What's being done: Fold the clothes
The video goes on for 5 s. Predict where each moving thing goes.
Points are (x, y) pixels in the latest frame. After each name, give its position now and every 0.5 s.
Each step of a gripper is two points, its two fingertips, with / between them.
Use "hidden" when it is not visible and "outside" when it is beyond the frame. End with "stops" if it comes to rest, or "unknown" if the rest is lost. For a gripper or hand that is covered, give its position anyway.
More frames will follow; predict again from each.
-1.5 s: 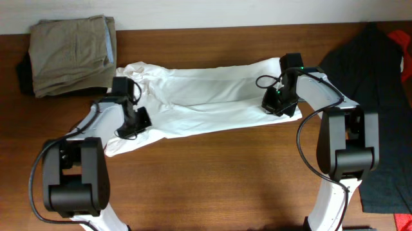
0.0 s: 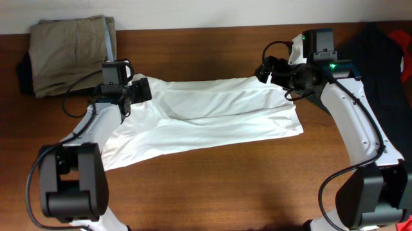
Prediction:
white t-shirt: (194, 117) (194, 117) (194, 118) (194, 118) (195, 117) (196, 118) (199, 121) (202, 126) (205, 130) stops
robot's left gripper: (117, 88)/(144, 84) (131, 86)/(132, 86) (122, 78)/(122, 78) (121, 91)/(121, 91) (122, 93)/(122, 93) (124, 95)/(124, 95) (117, 84)/(117, 84) (112, 112)/(112, 112) (118, 124)/(118, 123) (120, 131)/(122, 130) (119, 99)/(120, 98)
robot's right gripper: (256, 73)/(281, 82) (257, 73)/(283, 82) (258, 73)/(284, 83) (261, 66)/(287, 75) (270, 79)/(284, 89) (275, 84)/(280, 87) (291, 85)/(291, 86) (306, 103)/(307, 104) (310, 126)/(311, 127) (305, 136)/(308, 138) (312, 114)/(322, 119)

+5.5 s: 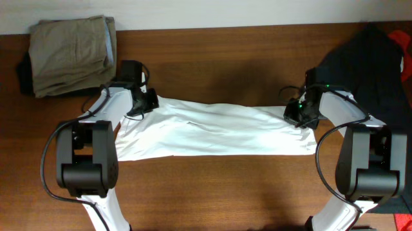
white t-shirt: (207, 130) (189, 129) (182, 129) (182, 129) (182, 130) (182, 130) (183, 132) (182, 132) (179, 133) stops
robot's left gripper: (149, 106)/(149, 106) (101, 113)/(101, 113) (133, 112)/(133, 112) (114, 126)/(114, 126) (89, 119)/(116, 102) stops
robot's right gripper: (289, 119)/(291, 121) (287, 108)/(290, 109) (265, 107)/(268, 108) (280, 116)/(282, 117) (282, 111)/(304, 122) (265, 126)/(269, 128) (280, 114)/(280, 115) (214, 126)/(216, 127) (193, 130)/(209, 130) (199, 138)/(206, 138) (200, 102)/(209, 101)

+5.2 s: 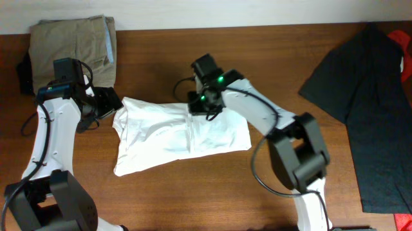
white t-shirt: (178, 133) (178, 132) (181, 132) (184, 132) (190, 132) (194, 131) (181, 126) (176, 124) (178, 127) (179, 127) (181, 123)
robot's left gripper: (91, 120)/(118, 103) (91, 120)/(118, 104) (91, 120)/(118, 104) (110, 131)/(135, 118) (140, 133)/(154, 125) (118, 130)/(118, 130) (152, 95)/(152, 95) (183, 118)/(186, 117) (181, 118)/(196, 117) (185, 126)/(195, 128) (198, 109)/(200, 109)
robot's right gripper: (190, 110)/(196, 110) (228, 92)/(234, 93) (243, 133)/(243, 133) (257, 80)/(282, 91) stops

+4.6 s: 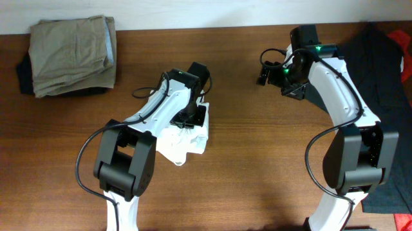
white t-shirt: (179, 127) (181, 122) (182, 119) (182, 119) (182, 120) (186, 121) (187, 121) (179, 106) (169, 88) (113, 53) (89, 34)
robot's left gripper: (190, 126)/(190, 126) (198, 113)/(201, 113) (223, 111)/(234, 113) (214, 108)/(216, 108) (188, 72)/(188, 72) (208, 106)/(208, 106) (132, 106)/(158, 103) (157, 114)/(172, 109) (164, 103)/(165, 103) (95, 44)/(96, 44) (71, 17)/(72, 17)

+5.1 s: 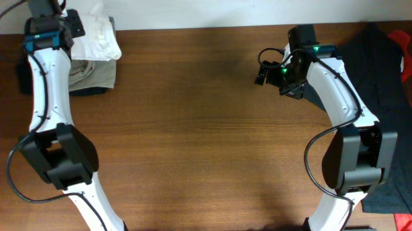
white t-shirt: (84, 31) (71, 40) (69, 48) (69, 47) (66, 44) (66, 45) (67, 47) (67, 49) stops
robot's left gripper: (64, 18)/(65, 18) (40, 36)/(41, 35) (21, 49)/(48, 39) (85, 65)/(99, 60) (78, 69)/(93, 64) (87, 65)/(99, 61) (99, 61)/(99, 61) (96, 52)/(119, 50) (126, 54)/(127, 54) (101, 54)/(109, 53) (112, 60)/(119, 59)
robot's right gripper: (256, 81)/(282, 92) (253, 81)/(279, 91) (248, 82)/(274, 92) stops

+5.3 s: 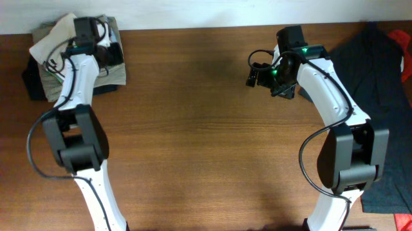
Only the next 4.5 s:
robot's left gripper: (110, 54)/(119, 53) (94, 44)/(94, 44) (55, 11)/(58, 10) (82, 18)/(100, 15) (67, 57)/(108, 51) (69, 62)/(109, 56) (69, 63)/(110, 56) (69, 63)/(109, 56) (72, 71)/(112, 64) (109, 133)/(146, 140)
robot's right gripper: (247, 83)/(273, 92) (247, 83)/(273, 92) (247, 83)/(273, 92) (247, 85)/(273, 94) (251, 114)/(287, 114) (256, 111)/(293, 109) (291, 139)/(320, 141) (284, 143)/(318, 136) stops

